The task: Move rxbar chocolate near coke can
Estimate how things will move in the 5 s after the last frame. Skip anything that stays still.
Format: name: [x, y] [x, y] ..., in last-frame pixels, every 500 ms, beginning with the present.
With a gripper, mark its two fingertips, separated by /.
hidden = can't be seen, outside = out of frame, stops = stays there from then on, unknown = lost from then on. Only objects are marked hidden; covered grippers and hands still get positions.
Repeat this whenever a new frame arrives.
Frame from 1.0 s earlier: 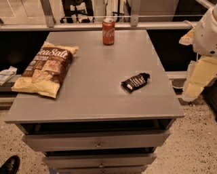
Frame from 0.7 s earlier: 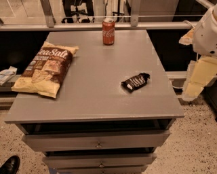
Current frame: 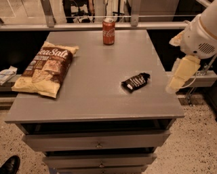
black rxbar chocolate bar: [136, 82] [136, 82] [136, 82] [136, 82] [135, 80] [135, 78] [135, 79] [137, 76] [137, 73] [135, 47] [127, 30]
robot gripper with yellow fingers: [171, 92]/[168, 87] [157, 89]/[155, 84] [148, 89]/[147, 83] [142, 90]/[143, 82] [138, 87]/[140, 79] [137, 81]/[139, 74] [141, 75]/[141, 72] [144, 72]/[143, 69] [145, 68]/[144, 66] [143, 43]/[142, 41] [134, 26]/[134, 23]

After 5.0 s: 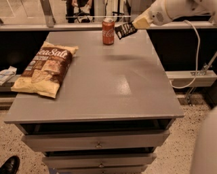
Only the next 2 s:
black rxbar chocolate bar: [127, 30] [117, 32] [113, 36] [115, 41] [118, 46]
robot gripper with yellow fingers: [134, 26]/[134, 23] [124, 28]/[123, 25] [119, 32]/[118, 30] [118, 38]/[116, 36] [117, 45]/[115, 42]

